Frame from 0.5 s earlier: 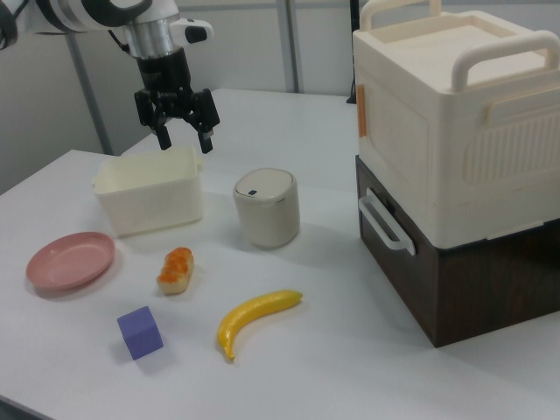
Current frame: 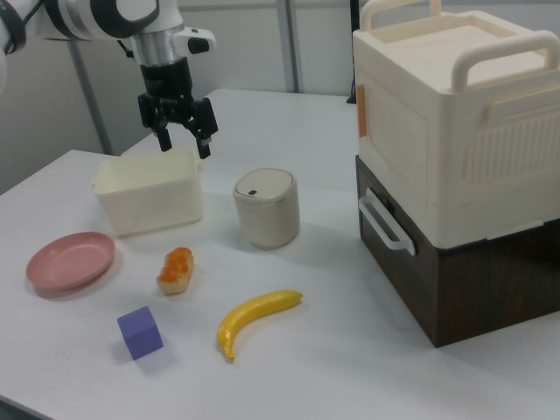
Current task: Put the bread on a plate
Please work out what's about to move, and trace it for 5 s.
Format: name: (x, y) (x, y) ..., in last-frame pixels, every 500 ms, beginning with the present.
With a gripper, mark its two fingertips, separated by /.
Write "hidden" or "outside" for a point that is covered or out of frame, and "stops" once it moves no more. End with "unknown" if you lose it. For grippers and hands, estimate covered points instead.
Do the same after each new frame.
bread roll: (176, 270) (176, 270) (176, 270) (176, 270) (176, 270) (176, 270) (176, 270) (176, 270) (176, 270) (174, 269) (156, 266)
gripper: (203, 157)/(169, 150) (199, 156)/(165, 148) (212, 171)/(178, 162) (208, 160)/(174, 149) (211, 149)/(177, 137) (215, 154)/(179, 145) (209, 180)/(169, 174) (208, 216)/(168, 214) (188, 248)/(151, 251) (199, 269)/(164, 273) (178, 247)/(161, 249)

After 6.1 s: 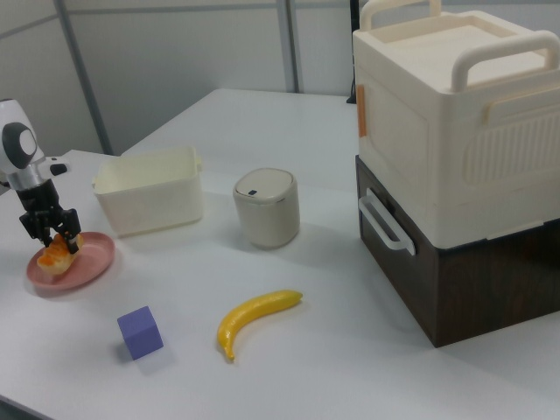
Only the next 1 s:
gripper: (74, 252)/(55, 252) (78, 223)/(51, 222) (143, 173)/(117, 170)

